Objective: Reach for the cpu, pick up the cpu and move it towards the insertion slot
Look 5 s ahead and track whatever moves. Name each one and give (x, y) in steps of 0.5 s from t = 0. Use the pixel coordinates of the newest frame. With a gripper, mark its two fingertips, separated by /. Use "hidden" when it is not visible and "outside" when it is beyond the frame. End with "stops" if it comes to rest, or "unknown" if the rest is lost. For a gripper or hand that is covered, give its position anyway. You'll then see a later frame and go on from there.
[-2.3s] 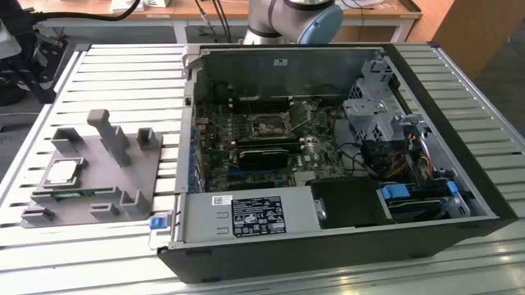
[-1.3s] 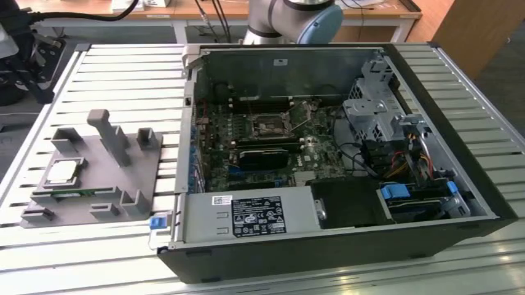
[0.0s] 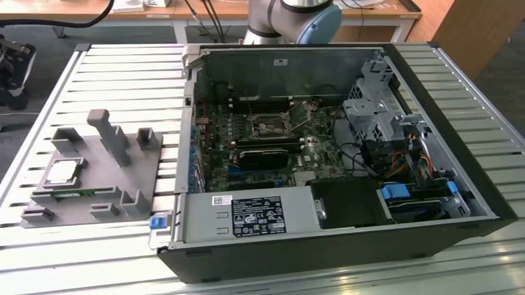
black robot gripper: (21, 107)/(16, 89) (24, 113)/(7, 99) (32, 116)/(2, 110) (40, 118)/(0, 120) (46, 120)/(0, 125) (49, 123)/(0, 128) (48, 127)/(0, 130) (48, 129)/(0, 131) (51, 133)/(0, 134) (55, 137)/(1, 137) (57, 140)/(2, 140)

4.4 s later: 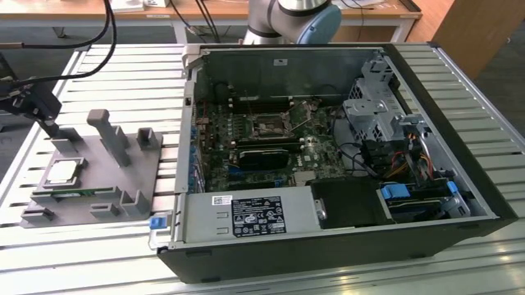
black robot gripper: (54, 136)/(1, 136) (56, 139)/(2, 139) (58, 143)/(3, 143) (61, 147)/(5, 148) (63, 152)/(8, 152) (66, 155)/(11, 156) (69, 159)/(15, 159) (71, 160)/(18, 161) (74, 162)/(22, 163) (77, 164)/(25, 165) (80, 166)/(29, 167)

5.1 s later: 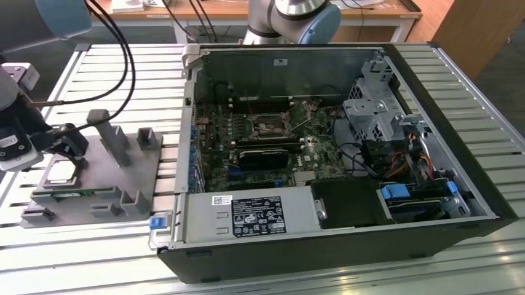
black robot gripper: (80, 166)/(30, 167) (80, 167)/(33, 168) (80, 169)/(36, 169) (80, 170)/(39, 170) (80, 171)/(41, 171) stops

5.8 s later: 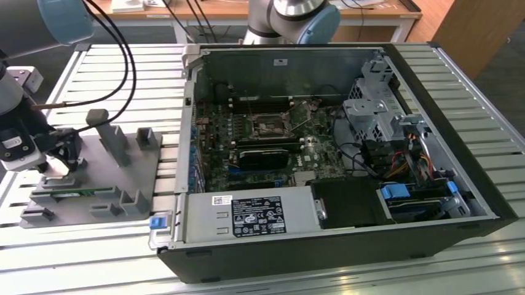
silver square CPU: (57, 167) (56, 166) (54, 164) (53, 163) (50, 161) (49, 159) (47, 158) (45, 156) (44, 154) (42, 152) (41, 151)
black robot gripper: (72, 168)/(43, 168) (71, 166)/(41, 166) (70, 165)/(39, 165) (68, 163)/(37, 163) (67, 161)/(35, 161) (66, 159)/(33, 159) (64, 158)/(31, 158) (63, 156)/(30, 156) (61, 154)/(28, 154) (59, 153)/(26, 153) (58, 151)/(24, 151)

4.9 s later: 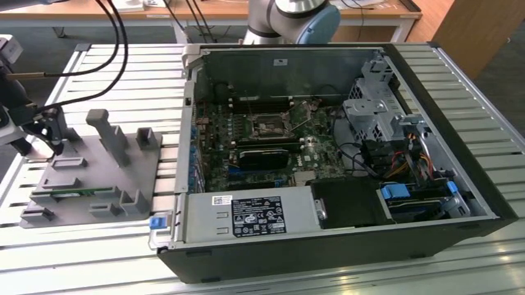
silver square CPU: (41, 151) (39, 149) (38, 148) (37, 147) (36, 146) (34, 145) (34, 143) stops
black robot gripper: (58, 152)/(25, 152) (57, 150)/(23, 150) (56, 149)/(22, 149) (55, 147)/(21, 147) (54, 147)/(19, 147) (53, 146)/(18, 146) (52, 144)/(17, 144) stops

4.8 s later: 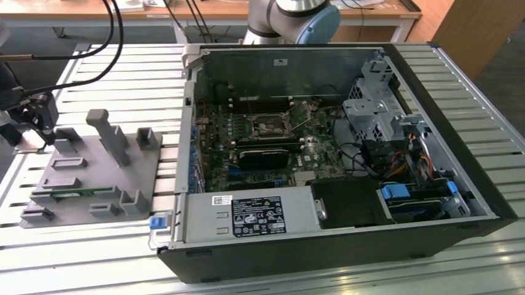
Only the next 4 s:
silver square CPU: (31, 141) (30, 140) (29, 139) (28, 138) (27, 136) (25, 135) (25, 135) stops
black robot gripper: (50, 142)/(14, 142) (50, 141)/(13, 141) (49, 140)/(12, 140) (48, 138)/(11, 138) (47, 137)/(9, 137) (46, 136)/(8, 136) (45, 135)/(7, 135) stops

